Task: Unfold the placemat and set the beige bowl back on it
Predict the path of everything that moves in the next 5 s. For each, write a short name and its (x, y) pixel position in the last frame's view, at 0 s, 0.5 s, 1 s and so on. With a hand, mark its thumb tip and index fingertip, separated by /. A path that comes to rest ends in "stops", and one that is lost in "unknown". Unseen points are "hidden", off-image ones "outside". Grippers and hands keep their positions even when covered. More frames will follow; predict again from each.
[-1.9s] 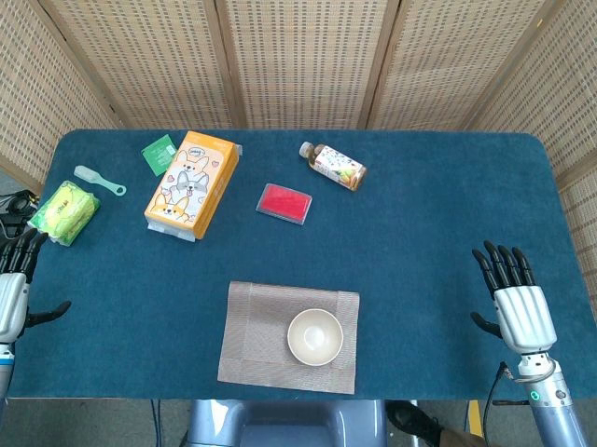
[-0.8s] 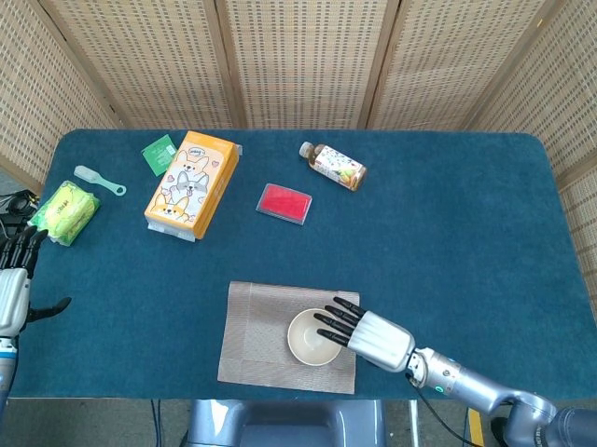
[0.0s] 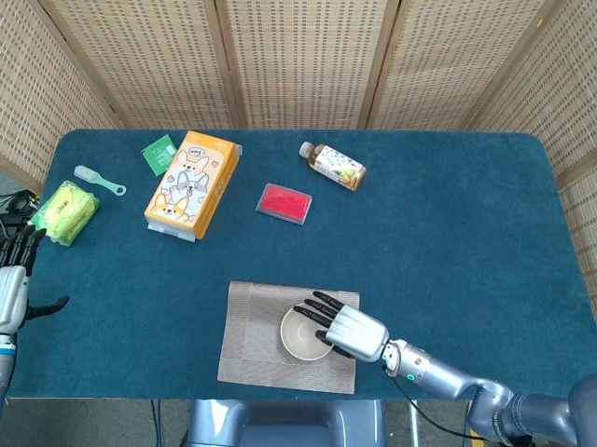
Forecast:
beige bowl: (308, 332) (341, 250) (401, 210) (406, 216) stops
grey-brown woven placemat: (290, 337) (290, 337) (290, 337) (290, 337) (290, 337) (290, 337) (290, 337) (292, 336) (292, 336) (296, 332) (300, 329)
left robot hand: (68, 298)/(45, 230) (69, 299)/(46, 230) (69, 299)/(46, 230) (89, 302)/(78, 235) (132, 320)/(142, 264) (188, 360)/(213, 337) (211, 374)/(241, 355) (219, 378)/(251, 362) (219, 379)/(250, 363) (227, 377)/(257, 362) (234, 375)/(259, 363)
right robot hand: (331, 347)/(317, 334) (363, 276)/(357, 268) (410, 237)/(409, 228) (433, 258)/(431, 214) (462, 287)/(465, 220) (472, 310)/(485, 245) (474, 311)/(487, 245) stops

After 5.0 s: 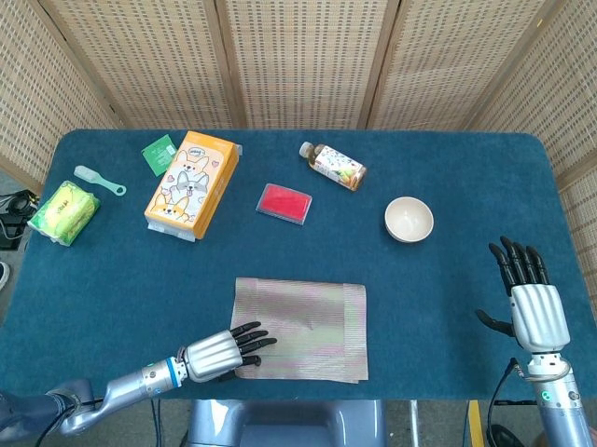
grey-brown woven placemat: (300, 329) (301, 329) (302, 329) (298, 328) (298, 307) (291, 277) (292, 282) stops
left robot hand: (234, 375)/(259, 363) (240, 373)/(257, 367) (245, 371)/(254, 368) (254, 345)/(258, 344) (251, 233)/(257, 223) (227, 196)/(229, 189) (208, 199)/(202, 130) (100, 253)/(76, 182) (86, 290)/(61, 219) (79, 287)/(54, 216) (76, 287)/(52, 216)
right robot hand: (478, 311)/(490, 244) (478, 311)/(491, 244) (478, 311)/(492, 244) (479, 311)/(493, 244) (481, 310)/(496, 243) (479, 310)/(493, 243) (461, 322)/(462, 256) (418, 347)/(385, 292) (378, 372)/(332, 332) (353, 367)/(311, 336) (342, 365)/(303, 337)

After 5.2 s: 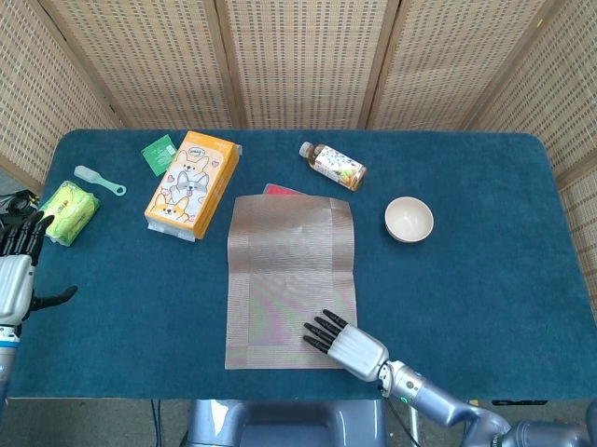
grey-brown woven placemat: (292, 282) (292, 282) (291, 280) (296, 287) (312, 317) (354, 315) (360, 299) stops
left robot hand: (76, 288)/(53, 217) (78, 289)/(56, 218) (81, 290)/(62, 219) (84, 291)/(65, 220) (88, 292)/(72, 222) (92, 294)/(78, 223) (94, 295)/(83, 225) (118, 295)/(117, 230) (188, 298)/(214, 251) (232, 309)/(265, 275) (245, 316)/(281, 284)
right robot hand: (341, 364)/(303, 337) (340, 360)/(307, 336) (331, 347)/(307, 325) (332, 345)/(322, 338) (367, 372)/(355, 366) (410, 335)/(382, 318) (401, 294)/(373, 278) (429, 290)/(404, 260) (467, 304)/(464, 240) (464, 313)/(469, 249) (464, 313)/(469, 248)

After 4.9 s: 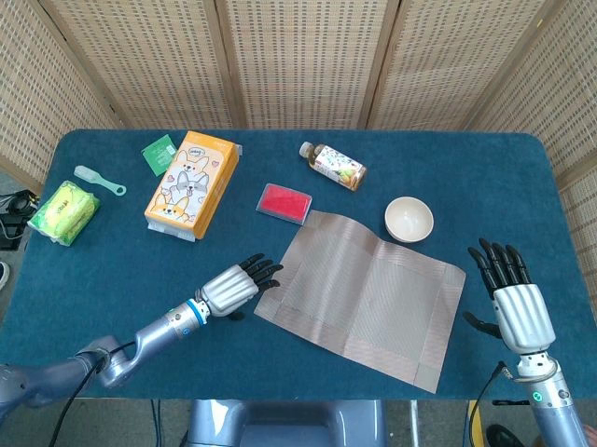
grey-brown woven placemat: (360, 299) (360, 299) (361, 299) (364, 298) (364, 298) (360, 302) (342, 311) (326, 320) (318, 329) (310, 332) (304, 334)
left robot hand: (243, 316)/(279, 284) (252, 316)/(287, 285) (259, 311)/(290, 286) (268, 305)/(287, 289) (268, 305)/(279, 297) (260, 317)/(270, 309) (243, 331)/(250, 328) (229, 357)/(235, 353) (222, 373)/(229, 372) (211, 376)/(218, 374) (199, 377)/(219, 353)

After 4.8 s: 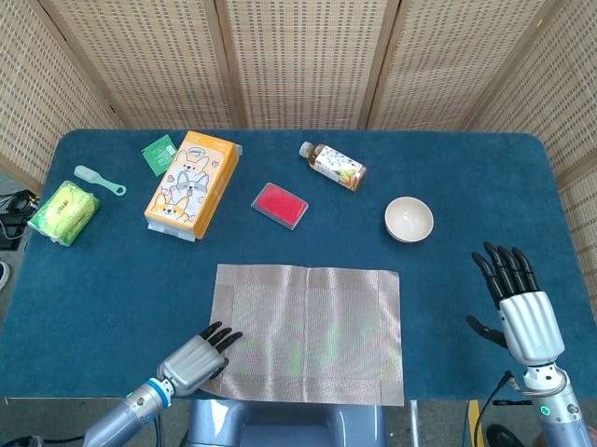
beige bowl: (409, 220) (409, 220) (409, 220) (409, 220) (409, 220) (403, 216) (374, 237) (322, 295) (296, 318) (294, 317) (305, 318)
left robot hand: (205, 379)/(211, 377) (189, 373)/(232, 318) (143, 323)/(156, 261) (108, 288)/(98, 220) (97, 283)/(84, 213) stops
right robot hand: (467, 317)/(472, 253) (466, 317)/(471, 254) (461, 313)/(461, 250) (449, 300)/(443, 240) (425, 276)/(416, 227) (412, 254)/(406, 229) (388, 263)/(384, 255) (345, 315)/(338, 308) (319, 333)/(304, 321) (314, 331)/(299, 319) (342, 335)/(293, 297)

